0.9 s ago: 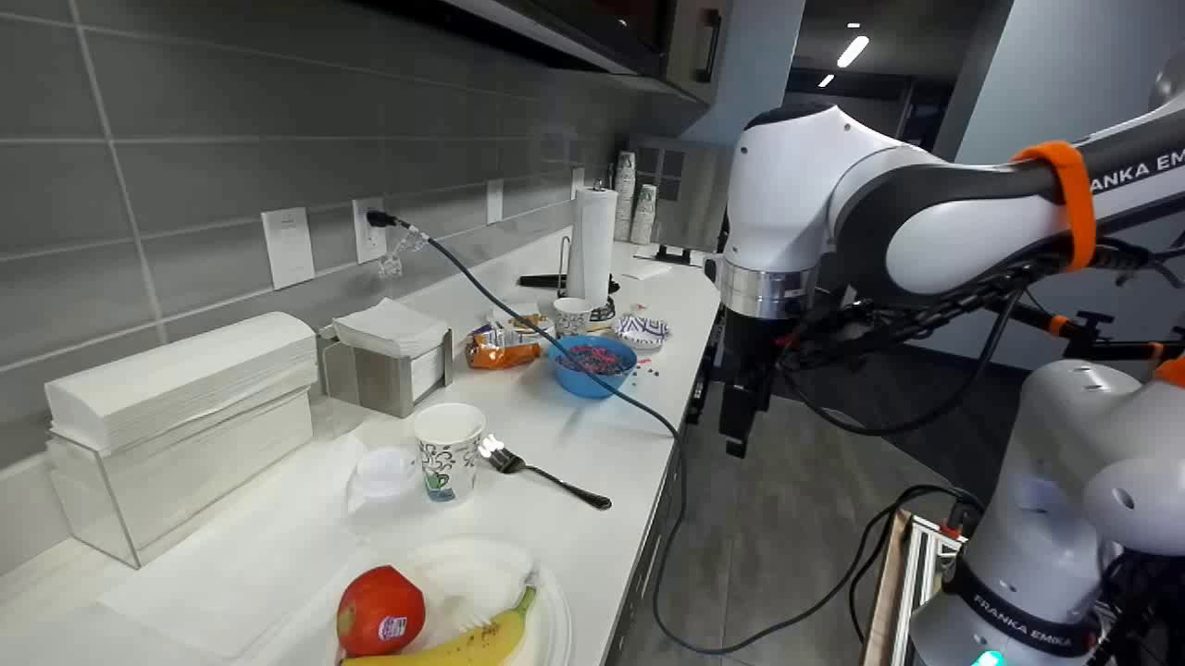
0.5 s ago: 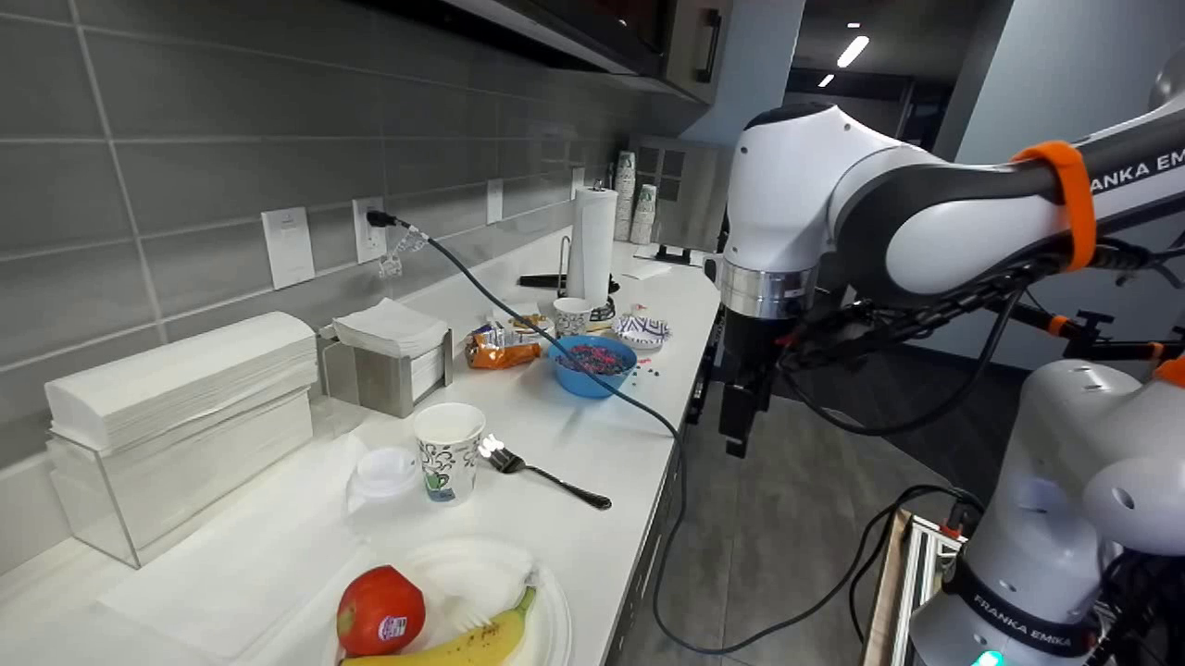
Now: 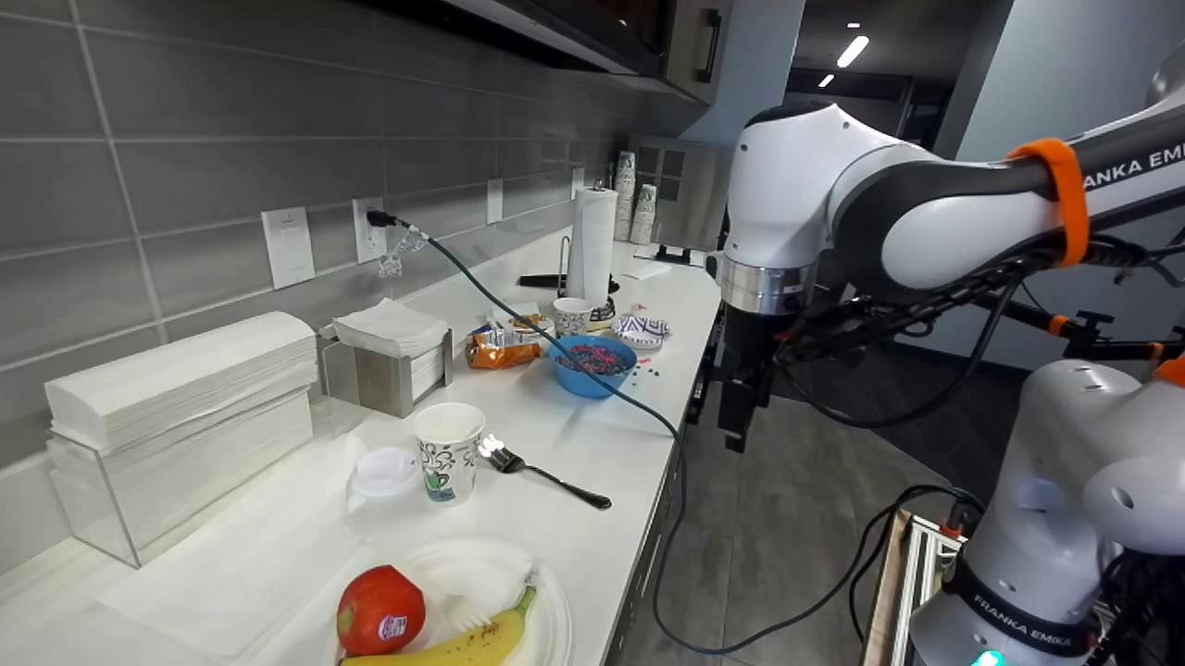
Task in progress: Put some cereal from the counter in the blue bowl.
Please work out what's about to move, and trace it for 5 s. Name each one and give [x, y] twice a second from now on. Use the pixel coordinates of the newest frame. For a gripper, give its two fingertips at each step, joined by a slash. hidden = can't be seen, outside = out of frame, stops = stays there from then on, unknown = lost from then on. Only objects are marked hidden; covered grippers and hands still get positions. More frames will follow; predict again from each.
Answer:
gripper: [757, 405]/[735, 447] [756, 376]/[723, 397] [746, 362]/[707, 371] [745, 344]/[701, 339] [722, 343]/[678, 334] [720, 343]/[676, 333] [702, 355]/[665, 340] [673, 361]/[642, 344] [658, 370]/[628, 352] [653, 376]/[626, 360] [643, 376]/[629, 368]

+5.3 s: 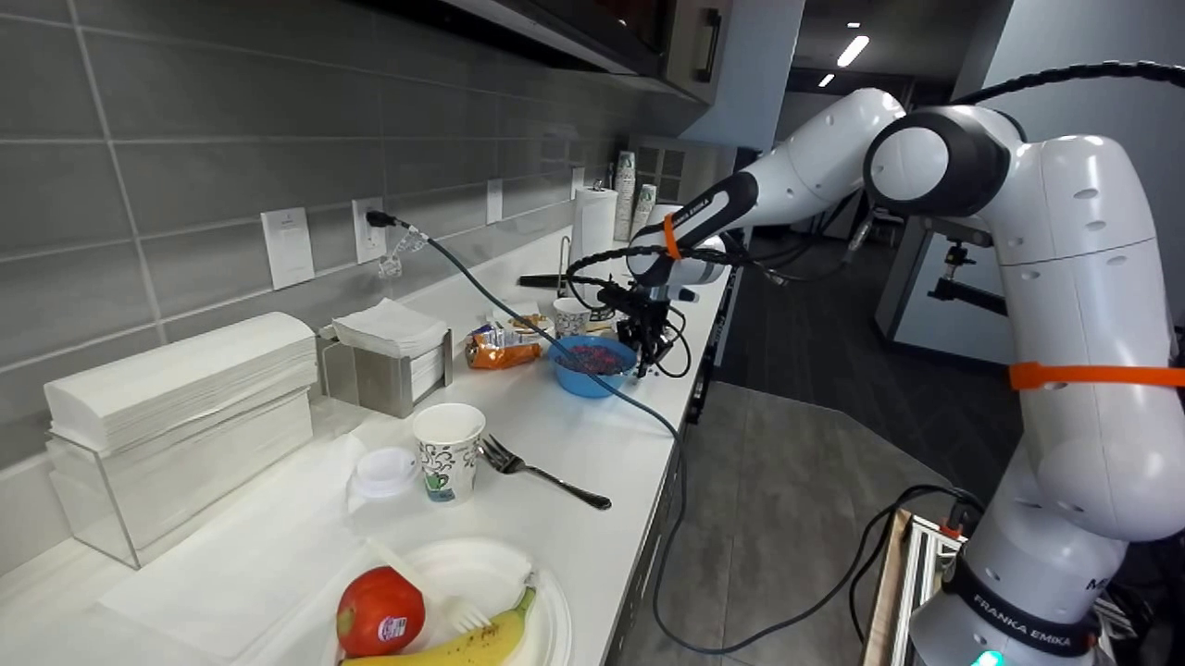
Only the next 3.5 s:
small cereal piece: [641, 374] [647, 357] [653, 341] [628, 331] [598, 321] [594, 334] [593, 350] [592, 359]
gripper: [642, 376]/[631, 370] [639, 376]/[635, 374] [657, 347]/[654, 345] [628, 308]/[624, 305] [604, 317]/[599, 314] [619, 316]/[596, 299] [664, 307]/[620, 291] unknown

